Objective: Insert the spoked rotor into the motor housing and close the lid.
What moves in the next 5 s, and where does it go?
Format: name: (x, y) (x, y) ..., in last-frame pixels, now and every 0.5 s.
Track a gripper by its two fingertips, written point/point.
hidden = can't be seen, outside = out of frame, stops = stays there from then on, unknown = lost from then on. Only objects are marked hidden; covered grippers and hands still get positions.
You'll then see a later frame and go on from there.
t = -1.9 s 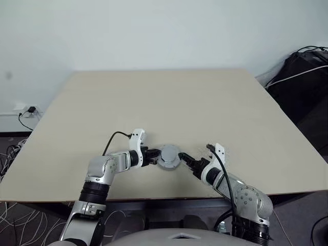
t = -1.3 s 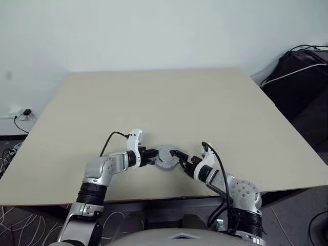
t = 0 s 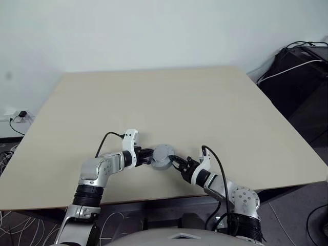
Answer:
gray round motor housing with lid: (162, 157) (161, 156) (160, 147) (156, 136) (149, 147) (143, 154) (140, 152) (124, 143) (114, 134) (111, 127) (117, 127)
left gripper: (154, 151)/(153, 158) (157, 148)/(153, 158) (142, 146)/(141, 153) (137, 147)/(136, 155) (138, 147)/(138, 157) (142, 148)/(141, 159) (140, 148)/(138, 157) (125, 139)/(124, 149) (116, 129)/(115, 138) (112, 122)/(112, 130) (118, 120)/(117, 129)
right gripper: (171, 162)/(168, 156) (171, 162)/(168, 156) (171, 154)/(168, 147) (167, 143)/(164, 136) (161, 153)/(158, 146) (156, 160)/(153, 153) (158, 158)/(155, 151) (167, 158)/(166, 150) (166, 168)/(181, 153) (172, 167)/(188, 150) (172, 166)/(188, 150)

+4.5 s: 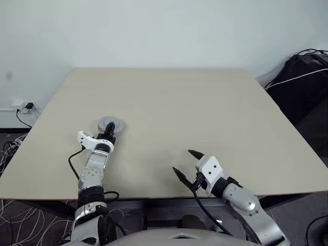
left gripper: (112, 122)/(112, 130) (118, 120)/(117, 129) (119, 119)/(116, 130) (121, 140)/(106, 149) (127, 152)/(114, 154) (130, 154)/(117, 150) (127, 153)/(121, 151) (125, 152)/(122, 151) (120, 150)/(118, 150) (115, 150)/(111, 150) (122, 150)/(104, 151)
right gripper: (172, 167)/(188, 150) (172, 166)/(188, 150) (170, 166)/(187, 150) (168, 165)/(184, 149) (172, 163)/(187, 151) (179, 159)/(193, 152) (185, 156)/(191, 153) (188, 154)/(191, 153) (190, 152)/(191, 152) (191, 151)/(193, 151) (183, 155)/(200, 149)

